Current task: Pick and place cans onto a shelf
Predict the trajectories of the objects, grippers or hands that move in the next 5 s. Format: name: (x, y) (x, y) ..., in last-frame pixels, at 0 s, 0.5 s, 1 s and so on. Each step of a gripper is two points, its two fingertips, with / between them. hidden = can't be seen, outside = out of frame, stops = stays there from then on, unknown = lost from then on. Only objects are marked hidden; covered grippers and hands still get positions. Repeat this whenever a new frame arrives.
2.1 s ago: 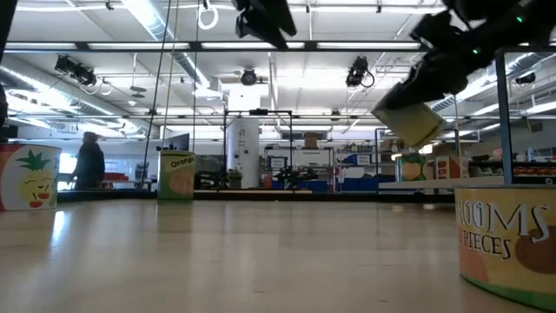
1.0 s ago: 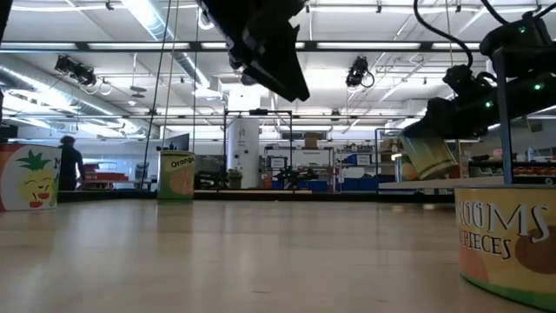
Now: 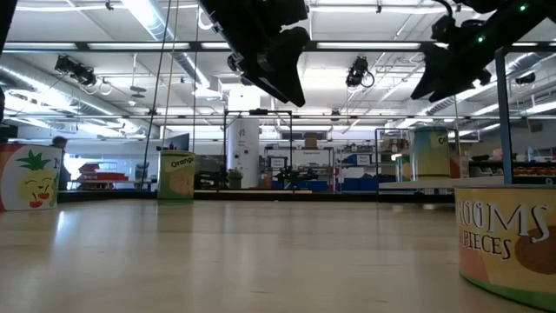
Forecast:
robot's left gripper: (288, 100)/(302, 103) (291, 98)/(305, 101) (291, 98)/(305, 100) (292, 99)/(305, 101) (292, 99)/(305, 101) (292, 99)/(305, 101) (296, 89)/(306, 92) (288, 79)/(294, 82) (212, 83)/(225, 90) (164, 116)/(190, 121) (145, 150)/(175, 155)
robot's right gripper: (413, 98)/(430, 100) (423, 115)/(424, 115) (424, 135)/(424, 135) (423, 128)/(423, 129) (457, 138)/(457, 138) (457, 152)/(459, 153) (465, 161)/(467, 161) (464, 153)/(466, 153) (424, 84)/(424, 84) (387, 44)/(388, 53) (375, 47)/(374, 65)

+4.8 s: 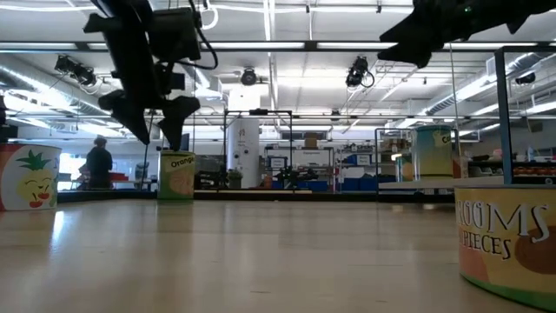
green oranges can: (176, 176) (177, 176) (174, 176) (199, 177) (243, 176) (295, 174) (320, 175) (317, 175) stops
robot's left gripper: (149, 144)/(178, 150) (162, 151)/(190, 152) (159, 156)/(188, 158) (178, 172)/(205, 173) (254, 141)/(275, 130) (323, 136)/(339, 133) (320, 135)/(334, 132) (260, 74)/(269, 66) (271, 79)/(287, 70) (263, 82)/(275, 78) (192, 52)/(203, 53)
robot's right gripper: (379, 40)/(377, 56) (372, 54)/(372, 72) (371, 55)/(372, 73) (373, 57)/(373, 76) (374, 48)/(366, 67) (365, 74)/(347, 86) (341, 106)/(324, 115) (311, 128)/(303, 136) (310, 156)/(305, 162) (317, 150)/(310, 156) (311, 145)/(303, 152)

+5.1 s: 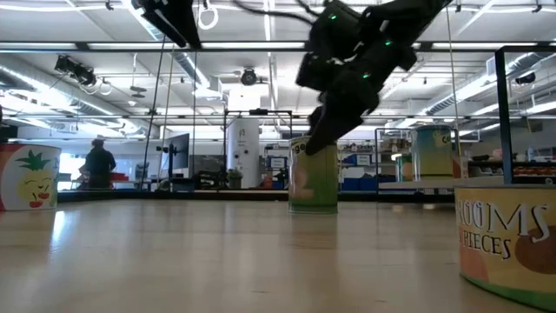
green oranges can: (313, 175) (341, 139) (394, 78) (449, 100) (484, 119) (485, 137) (484, 152) stops
robot's left gripper: (185, 46)/(198, 47) (180, 43)/(192, 44) (180, 42)/(197, 41) (204, 44)/(221, 46) (249, 42)/(264, 41) (272, 21)/(290, 14) (269, 17)/(280, 3) outside outside (184, 31)/(179, 9) (91, 75)/(101, 76)
robot's right gripper: (306, 152)/(298, 158) (310, 146)/(301, 150) (389, 65)/(384, 71) (462, 67)/(478, 70) (467, 110)/(485, 111) (465, 122)/(489, 122) (459, 141)/(490, 145) (463, 144)/(496, 145) (455, 138)/(491, 141) (449, 97)/(481, 99) (415, 43)/(437, 54)

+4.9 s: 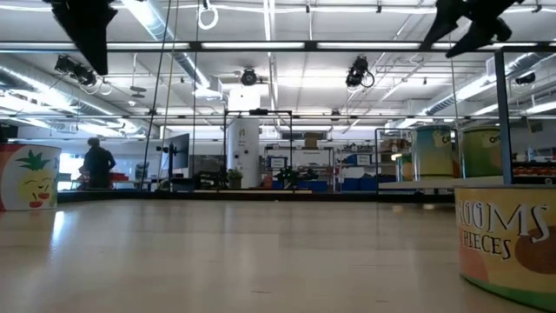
white mixed fruit can: (23, 177) (23, 177) (18, 177) (13, 177) (12, 177) (22, 177) (86, 175) (150, 173) (177, 174) (172, 178) (178, 178)
robot's left gripper: (99, 69)/(103, 74) (54, 127)/(75, 136) (61, 142)/(75, 144) (40, 143)/(47, 146) (14, 149)/(24, 153) (25, 155)/(27, 156) (160, 119)/(160, 119) (183, 141)/(182, 140) (172, 143)/(170, 142) (185, 110)/(176, 104) (130, 128)/(123, 122)
robot's right gripper: (423, 47)/(447, 56) (397, 34)/(412, 52) (373, 37)/(387, 54) (346, 64)/(357, 75) (335, 78)/(347, 87) (338, 81)/(345, 87) (324, 45)/(314, 52) (296, 87)/(283, 91) (249, 60)/(244, 68) (239, 88)/(235, 98) (174, 112)/(185, 123)

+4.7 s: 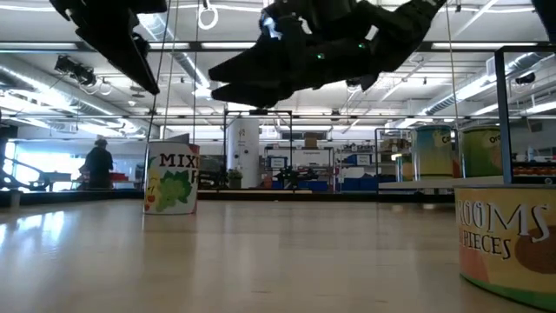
white mixed fruit can: (172, 178) (184, 178) (195, 178) (197, 177) (227, 119) (319, 53) (424, 89) (436, 119) (446, 113) stops
robot's left gripper: (157, 93)/(148, 84) (137, 158)/(131, 153) (168, 157)/(164, 156) (167, 158)/(166, 158) (163, 141)/(161, 140) (148, 146)/(147, 146) (159, 134)/(159, 134) (181, 94)/(185, 89) (183, 77)/(185, 73) (200, 54)/(197, 41) (212, 44)/(207, 28)
robot's right gripper: (212, 74)/(213, 94) (167, 135)/(181, 142) (176, 159)/(192, 160) (179, 157)/(193, 159) (205, 95)/(214, 103) (313, 28)/(313, 41) (425, 62)/(410, 77) (423, 104)/(418, 113) (432, 98)/(425, 108) (434, 96)/(432, 105) (433, 97)/(432, 106)

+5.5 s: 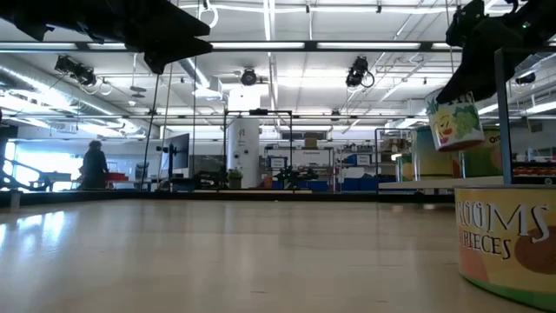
white mixed fruit can: (454, 119) (461, 137) (467, 146) (471, 148) stops
robot's left gripper: (212, 47)/(209, 30) (211, 47)/(208, 29) (211, 47)/(208, 29) (211, 47)/(208, 30) (212, 44)/(208, 27) (213, 41)/(209, 23) (212, 41)/(209, 23) (212, 40)/(209, 21) (187, 45)/(178, 20) outside outside
robot's right gripper: (438, 103)/(439, 113) (441, 114)/(447, 122) (443, 129)/(448, 136) (450, 120)/(457, 130) (460, 88)/(469, 101) (467, 122)/(467, 122) (459, 133)/(459, 133) (468, 131)/(468, 131) (424, 81)/(424, 82) (386, 45)/(386, 45) (389, 56)/(389, 57)

